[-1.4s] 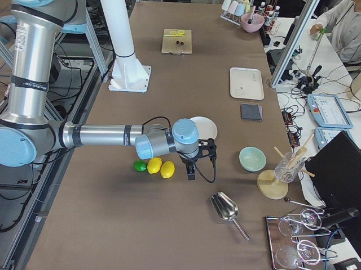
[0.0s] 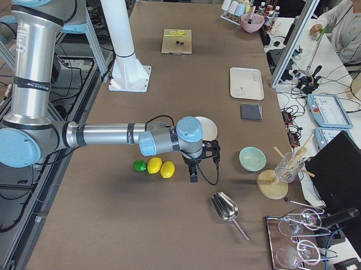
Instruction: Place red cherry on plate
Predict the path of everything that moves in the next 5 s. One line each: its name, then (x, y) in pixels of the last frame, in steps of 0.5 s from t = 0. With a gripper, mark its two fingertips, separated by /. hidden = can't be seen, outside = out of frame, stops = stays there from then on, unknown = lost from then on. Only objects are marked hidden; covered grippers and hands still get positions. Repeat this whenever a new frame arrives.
white round plate: (200, 130) (200, 130) (200, 130) (200, 130) (200, 130) (200, 130) (200, 130) (200, 130) (200, 130) (199, 124) (193, 103)
robot's left gripper: outside outside outside outside outside outside outside outside outside outside (195, 2)/(195, 5)
robot's right gripper: (193, 160)/(194, 178) (193, 158)/(194, 177) (192, 154)/(192, 173) (191, 160)/(192, 179) (191, 164)/(193, 183) (196, 154)/(197, 172) (203, 137)/(203, 152) (200, 135)/(200, 147) (199, 139)/(199, 147) (201, 137)/(201, 138) (198, 106)/(198, 107)

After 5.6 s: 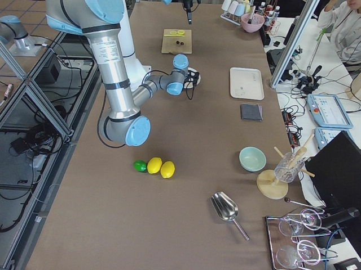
white round plate: (187, 78) (184, 77) (181, 76) stops
dark red cherry: (178, 42) (178, 42) (178, 42) (178, 42) (180, 46) (182, 50) (179, 70) (179, 72) (180, 74) stops
dark red cherry: (182, 43) (182, 43) (182, 43) (182, 43) (184, 46) (186, 49) hidden hidden hidden (185, 76) (185, 76)
robot's left gripper: (189, 21)/(189, 25) (183, 34)/(183, 38) (181, 39)/(180, 43) (180, 42)/(180, 44) (181, 43)/(181, 43) (184, 51)/(184, 51) (181, 66)/(181, 66) (179, 68)/(180, 69) (186, 49)/(187, 54) (204, 25)/(201, 31) (210, 0)/(207, 6)
robot's right gripper: (182, 87)/(182, 88) (176, 84)/(176, 84) (178, 79)/(176, 85) (178, 76)/(176, 88) (179, 76)/(177, 88) (189, 82)/(185, 94) (192, 91)/(189, 105) (194, 96)/(191, 109) (197, 102)/(195, 116) (196, 117)/(196, 133) (196, 136)/(198, 152)

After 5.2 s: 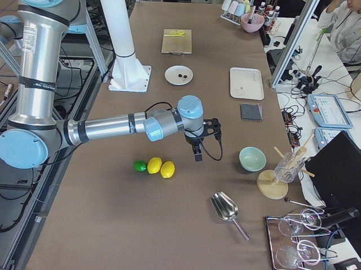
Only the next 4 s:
robot's left gripper: outside/(206, 0) outside stops
robot's right gripper: (195, 142)/(198, 159) (194, 147)/(197, 164) (193, 148)/(196, 165) (193, 148)/(197, 165) (194, 147)/(197, 165) (194, 147)/(197, 165) (193, 148)/(196, 166) (192, 151)/(195, 169) (191, 151)/(193, 170)

